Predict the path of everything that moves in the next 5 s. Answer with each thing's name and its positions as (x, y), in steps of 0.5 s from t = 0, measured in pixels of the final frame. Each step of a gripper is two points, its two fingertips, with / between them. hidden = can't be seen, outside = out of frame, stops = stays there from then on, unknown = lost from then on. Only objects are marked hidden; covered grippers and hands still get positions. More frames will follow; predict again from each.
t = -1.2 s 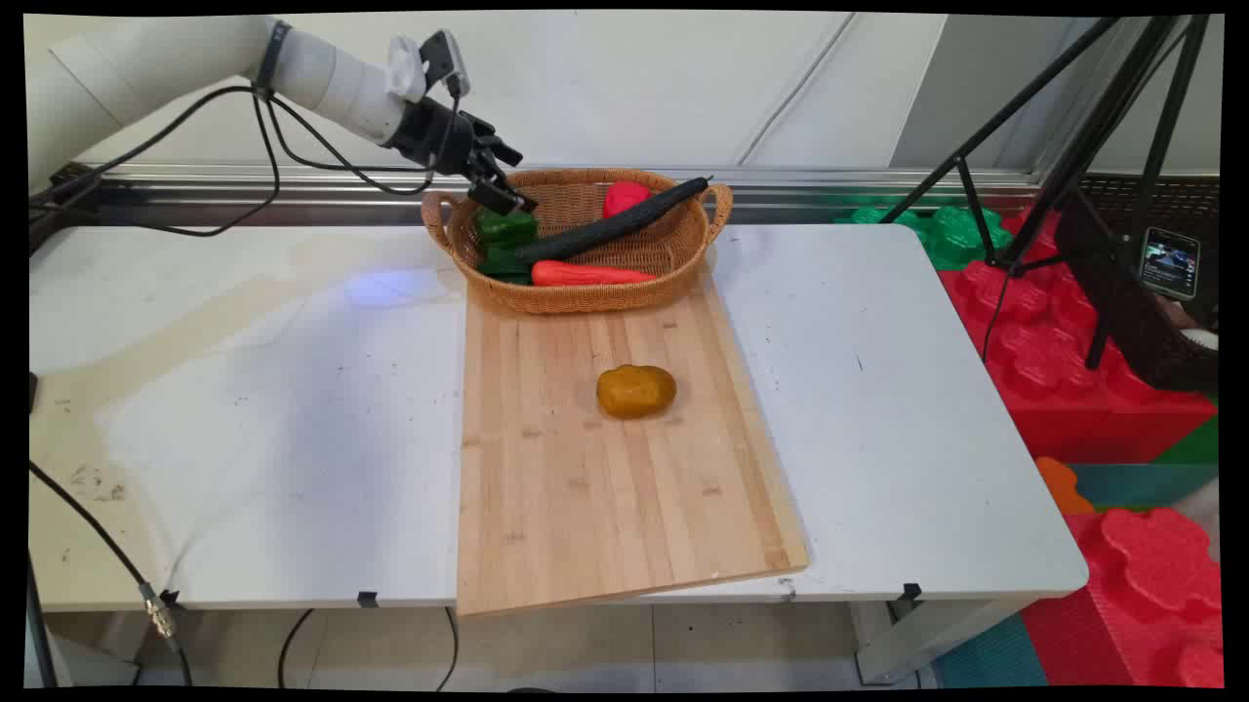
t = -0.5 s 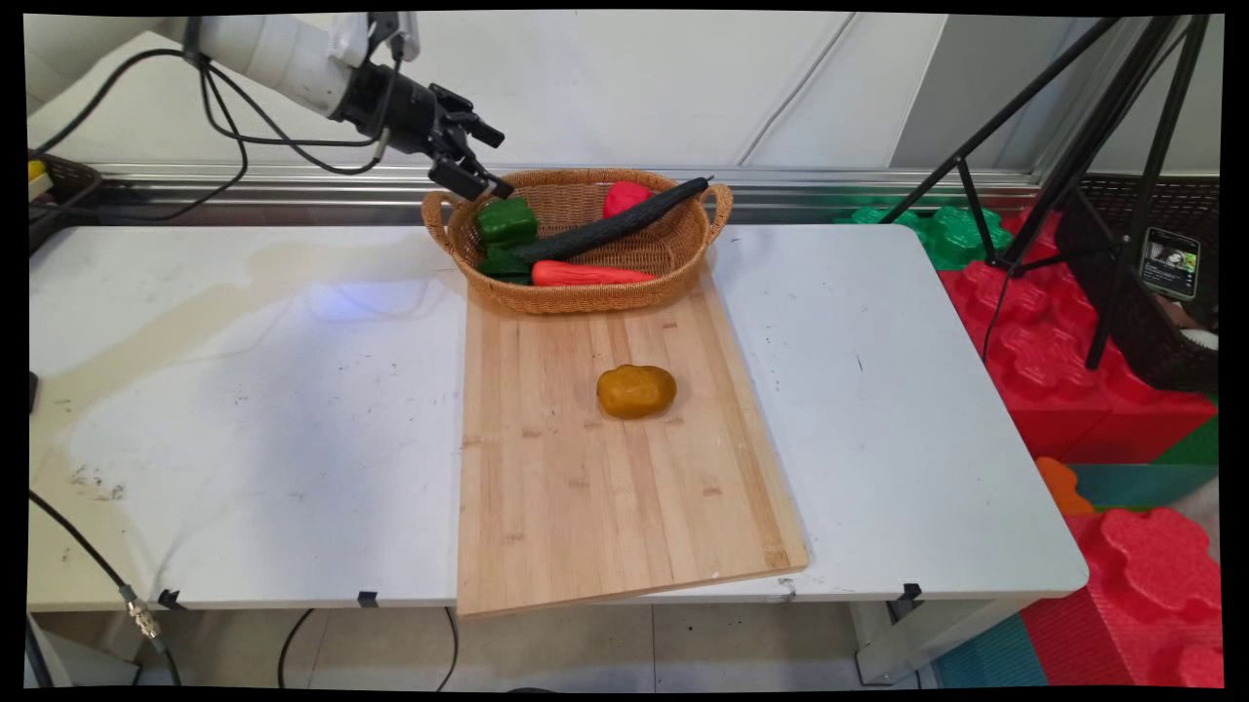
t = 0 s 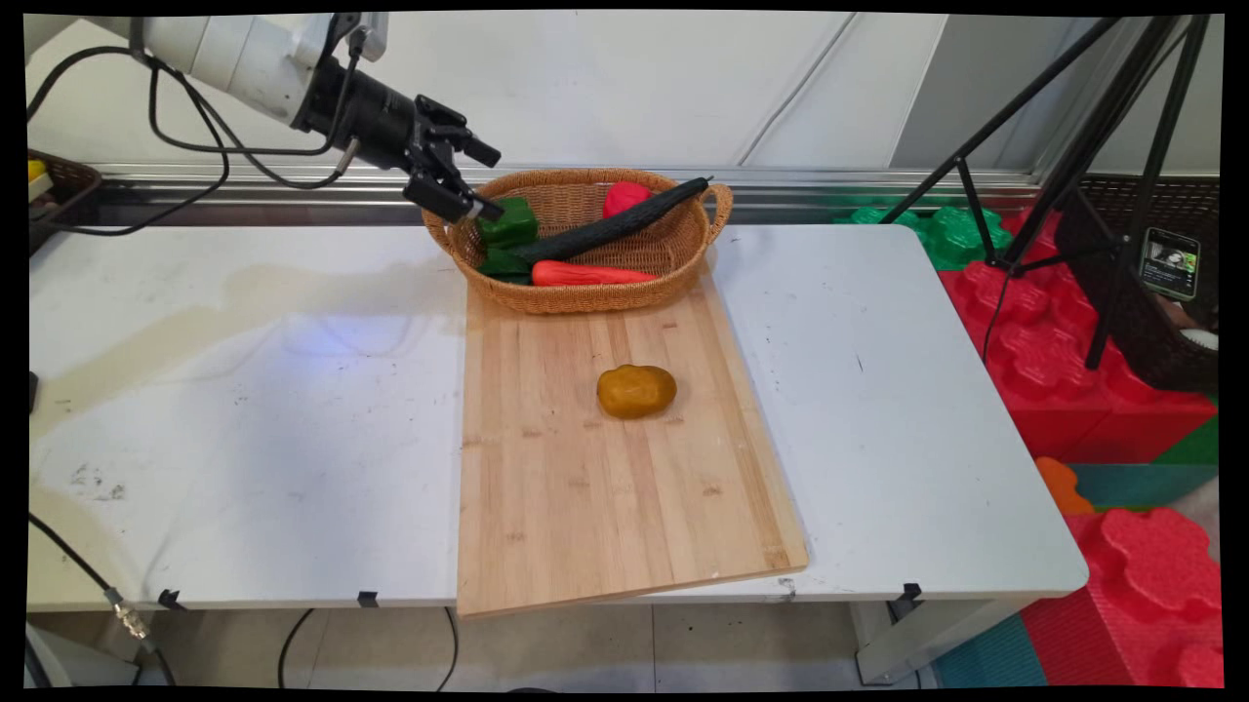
brown potato: (636, 390) (636, 390) (636, 390) (636, 390) (636, 390) (636, 390) (638, 389) (642, 384) (644, 371) (620, 331) (601, 291)
black robot gripper: (500, 213)/(498, 158) (520, 263)/(521, 202) (547, 327)/(550, 262) (576, 375)/(578, 308) (607, 408)/(605, 341) (632, 416)/(629, 352) (646, 417)/(642, 358) (654, 409)/(646, 364) (656, 398)/(648, 351) (631, 362)/(622, 312) (613, 320)/(601, 272)

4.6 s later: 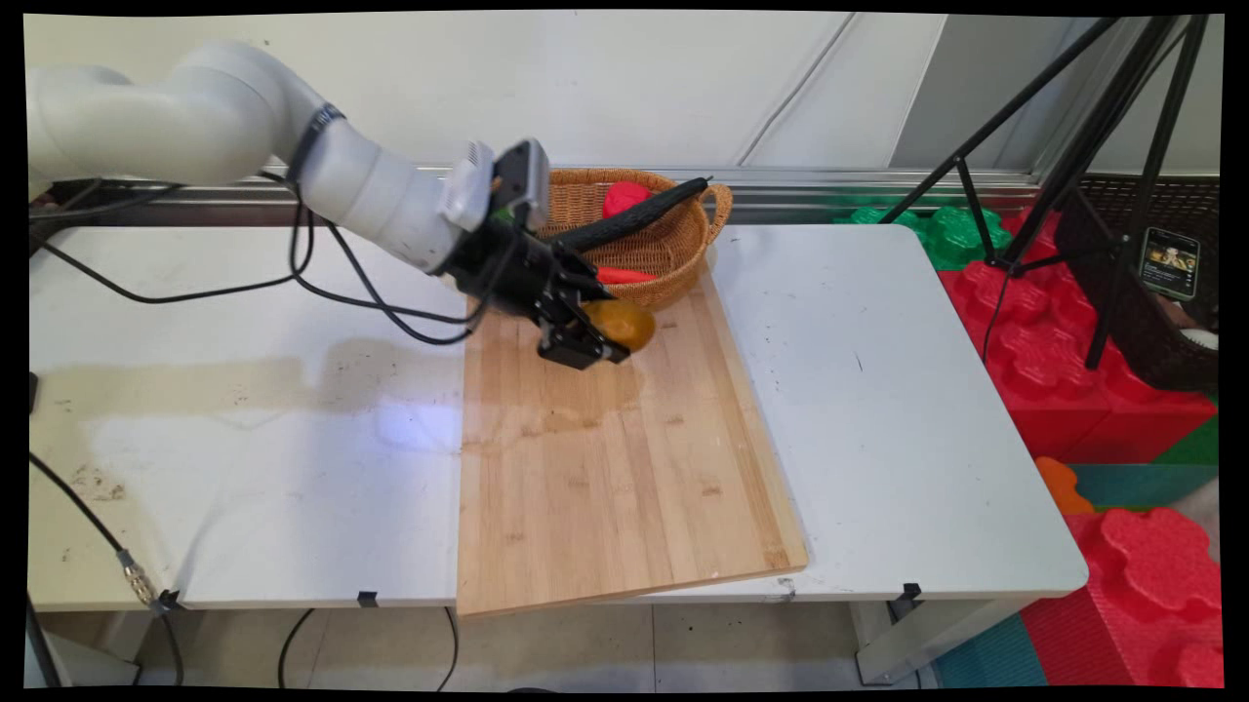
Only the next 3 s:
brown potato: (615, 324) (598, 283) (581, 243) (568, 206) (594, 221) (617, 237) (626, 252)
black robot gripper: (626, 355)/(617, 304) (609, 312)/(597, 264) (592, 269)/(578, 223) (577, 229)/(562, 186) (604, 244)/(589, 202) (628, 257)/(614, 217) (642, 265)/(628, 226)

